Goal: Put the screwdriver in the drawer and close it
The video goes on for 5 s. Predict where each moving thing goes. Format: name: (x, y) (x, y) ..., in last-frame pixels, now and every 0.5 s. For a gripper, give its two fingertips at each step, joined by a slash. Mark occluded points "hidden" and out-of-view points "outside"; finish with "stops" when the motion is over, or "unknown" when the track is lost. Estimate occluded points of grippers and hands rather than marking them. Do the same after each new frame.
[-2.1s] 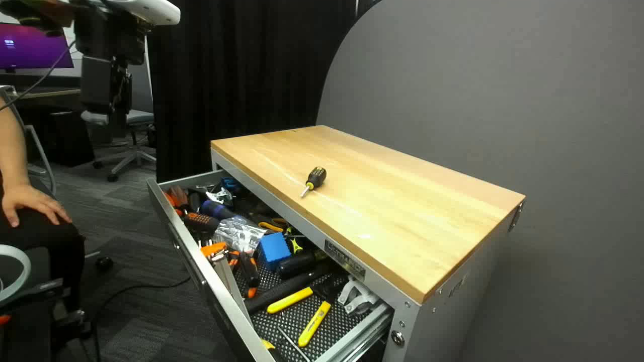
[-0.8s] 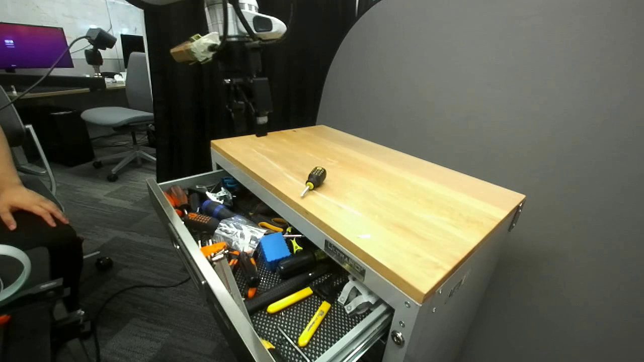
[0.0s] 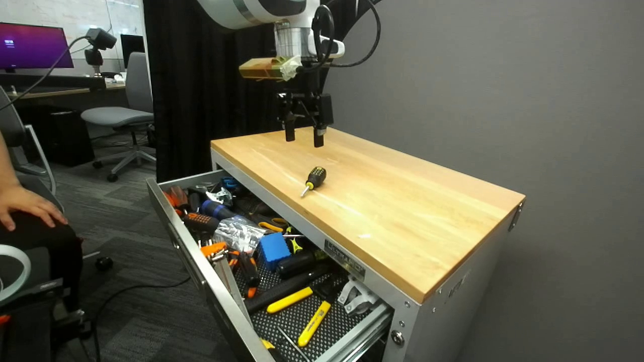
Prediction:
stubby black and yellow screwdriver: (314, 181) (314, 181) (314, 181) (306, 187) (298, 192) (292, 207) (299, 227) (309, 248) (307, 300) stops
gripper: (320, 147)/(293, 143) (333, 162)/(305, 156) (339, 176)/(311, 169) (325, 185)/(312, 181) (307, 196)/(297, 191) (300, 210)/(291, 205) (308, 231)/(300, 224) (322, 244)/(315, 237) (316, 265)/(307, 250) (295, 265)/(288, 244) (229, 313)/(239, 279)

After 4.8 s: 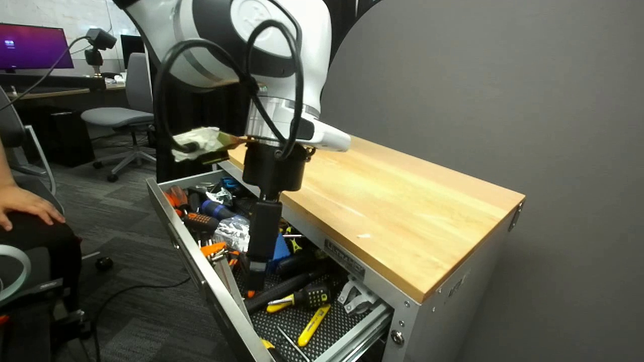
stubby black and yellow screwdriver: (307, 298) (307, 298) (307, 298) (313, 292) (319, 287) hidden hidden hidden hidden hidden hidden
metal tool drawer with black front: (264, 276) (264, 276) (264, 276) (269, 274) (274, 273) (283, 268) (293, 263) (296, 262) (299, 260) stops
gripper: (257, 290)/(259, 262) (186, 349)/(203, 315) (180, 355)/(185, 347) (210, 351)/(211, 347) (229, 342)/(230, 338) (267, 303)/(267, 300) (289, 284)/(289, 282) (303, 275)/(302, 272) (296, 266)/(295, 264) (295, 242)/(294, 239) (264, 193)/(263, 191)

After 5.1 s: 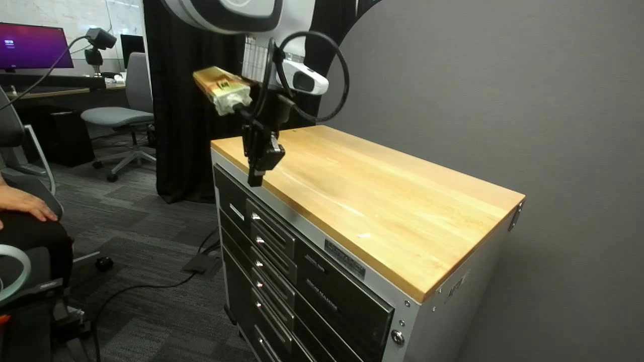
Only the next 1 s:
gripper: (256, 187)/(254, 185) (212, 148)/(204, 143) (212, 126)/(189, 116)

